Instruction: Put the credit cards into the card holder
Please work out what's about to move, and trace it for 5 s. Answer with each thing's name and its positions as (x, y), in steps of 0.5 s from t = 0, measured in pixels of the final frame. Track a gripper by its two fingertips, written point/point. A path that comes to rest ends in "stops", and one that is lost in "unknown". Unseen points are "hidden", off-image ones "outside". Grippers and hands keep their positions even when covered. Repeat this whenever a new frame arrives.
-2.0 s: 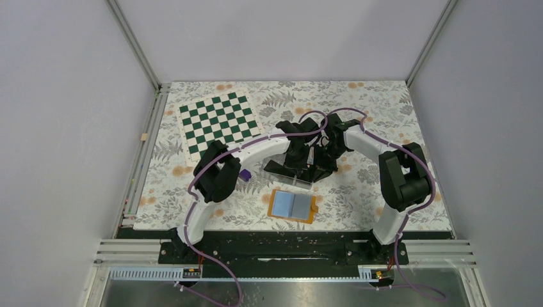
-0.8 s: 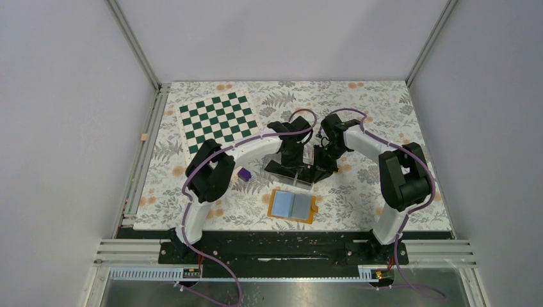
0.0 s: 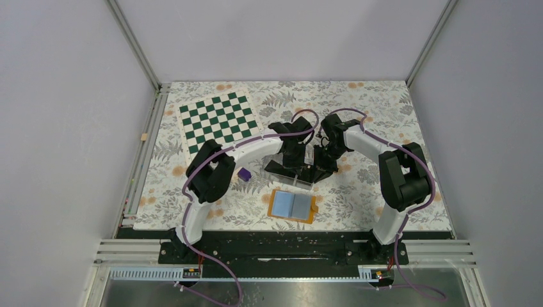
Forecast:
robot's left gripper: (300, 174)/(300, 174) (304, 172)/(306, 172) (298, 174)/(301, 174) (299, 175)/(300, 175) (300, 174)/(300, 175) (301, 173)/(303, 173) (305, 171)/(308, 172) (305, 174)/(306, 174) (310, 177)/(312, 177) (300, 175)/(308, 175) (289, 168)/(298, 168)

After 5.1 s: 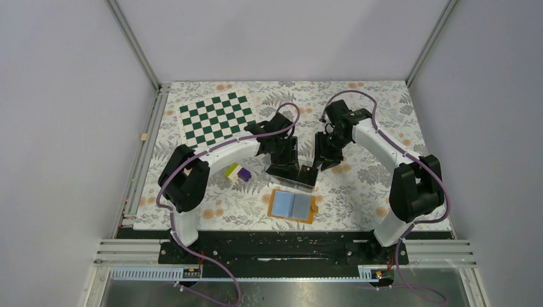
black credit card: (307, 175) (307, 174) (305, 172) (304, 171) (304, 171) (304, 171) (307, 173) (311, 173) (313, 173) (315, 169) (313, 162)
robot's left gripper: (289, 169)/(298, 168) (294, 169)/(303, 168) (294, 176)/(303, 175) (298, 177)/(304, 176) (300, 177)/(302, 176) (303, 178)/(305, 177) (308, 180)/(311, 179) (314, 178)/(316, 177) (323, 175)/(325, 174) (318, 179)/(319, 179) (304, 165)/(305, 165)
robot's right gripper: (313, 168)/(320, 169) (311, 170)/(311, 170) (313, 177)/(313, 177) (313, 178)/(313, 178) (312, 179)/(312, 179) (313, 180)/(313, 180) (315, 181)/(315, 181) (318, 179)/(318, 179) (330, 164)/(330, 164) (333, 165)/(333, 165) (319, 164)/(333, 166)

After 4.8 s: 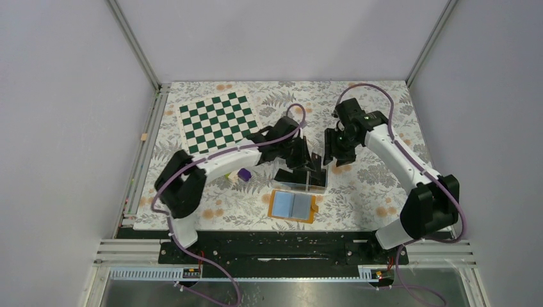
orange card holder with blue sleeves: (293, 206) (293, 206) (293, 206) (293, 206) (293, 206) (293, 206) (297, 205) (300, 204) stops
black credit card: (316, 161) (310, 162) (304, 163) (300, 164) (304, 183) (303, 199) (302, 198) (305, 197) (302, 197) (307, 202) (300, 202)
robot's left gripper: (314, 169)/(315, 169) (301, 177)/(301, 177) (301, 175)/(301, 174) (300, 175)/(300, 174) (275, 196)/(283, 191) (262, 216)/(269, 213) (272, 211)/(275, 210) (275, 213)/(276, 213) (279, 213)/(280, 213) stops
robot's right gripper: (325, 164)/(336, 165) (310, 173)/(320, 177) (303, 174)/(304, 176) (301, 169)/(301, 169) (306, 185)/(306, 185) (303, 203)/(303, 203) (300, 195)/(300, 195) (305, 196)/(305, 196) (302, 197)/(302, 197) (306, 202)/(306, 202) (300, 202)/(300, 202)

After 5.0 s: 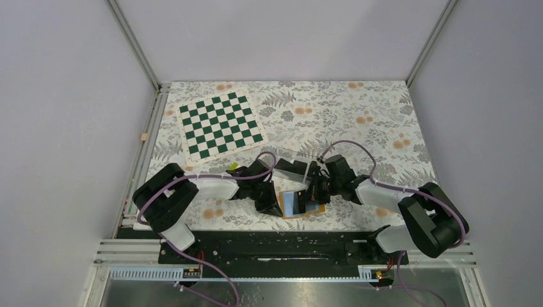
orange card holder with blue sleeves: (302, 204) (304, 205) (308, 208) (311, 209) (314, 210) (316, 211) stops
black credit card: (300, 202) (303, 204) (307, 206) (311, 209) stops
robot's left gripper: (282, 215)/(282, 215) (283, 215)/(283, 215) (283, 215)/(283, 215) (284, 215)/(284, 215) (289, 214)/(290, 214) (292, 215)/(293, 215) (290, 215)/(293, 214) (294, 209)/(300, 207) (299, 210)/(305, 208) stops
robot's right gripper: (300, 202)/(300, 202) (305, 205)/(305, 205) (304, 206)/(305, 206) (306, 209)/(317, 211) (302, 210)/(315, 212) (297, 213)/(312, 215) (299, 214)/(317, 215) (308, 214)/(322, 213) (319, 221)/(322, 221) stops

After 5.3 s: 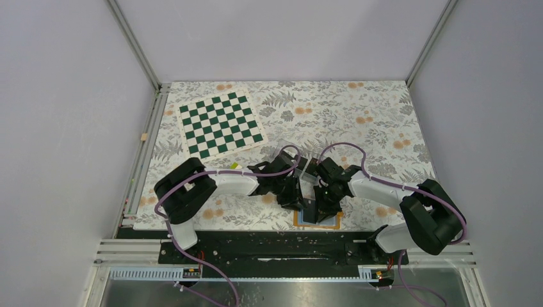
orange card holder with blue sleeves: (317, 215) (315, 213) (308, 209) (310, 213) (312, 215) (312, 215) (311, 215) (310, 215) (310, 215) (302, 213) (288, 209)
black credit card: (309, 211) (307, 210) (305, 204) (304, 209) (303, 211) (303, 210) (302, 210) (302, 210) (304, 208) (301, 207) (291, 208)
robot's left gripper: (302, 209)/(306, 208) (302, 208)/(303, 208) (303, 197)/(303, 197) (299, 205)/(305, 206) (302, 209)/(312, 210) (292, 203)/(299, 203) (300, 203)/(306, 202) (294, 206)/(303, 206) (301, 208)/(306, 208) (302, 206)/(302, 206) (280, 201)/(283, 202)
robot's right gripper: (317, 220)/(318, 220) (312, 213)/(320, 213) (324, 201)/(335, 203) (326, 201)/(337, 203) (326, 203)/(337, 205) (323, 213)/(323, 213) (313, 215)/(313, 215) (312, 215)/(312, 215) (311, 215)/(311, 215) (318, 212)/(318, 212) (323, 209)/(324, 209)

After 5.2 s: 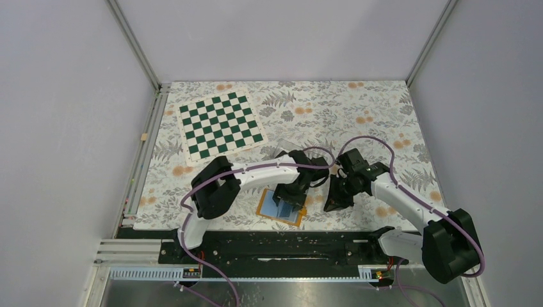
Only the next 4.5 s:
robot's left gripper: (278, 204)/(291, 209) (300, 214)/(314, 216) (297, 166)/(305, 161) (305, 157)/(309, 156) (306, 168)/(310, 167) (308, 167)/(309, 167) (309, 167)/(309, 167) (309, 167)/(310, 167) (310, 165)/(317, 166) (309, 168)/(313, 169)
robot's right gripper: (325, 209)/(325, 209) (326, 208)/(327, 208) (317, 179)/(331, 184) (316, 169)/(323, 172) (319, 171)/(322, 172) stops

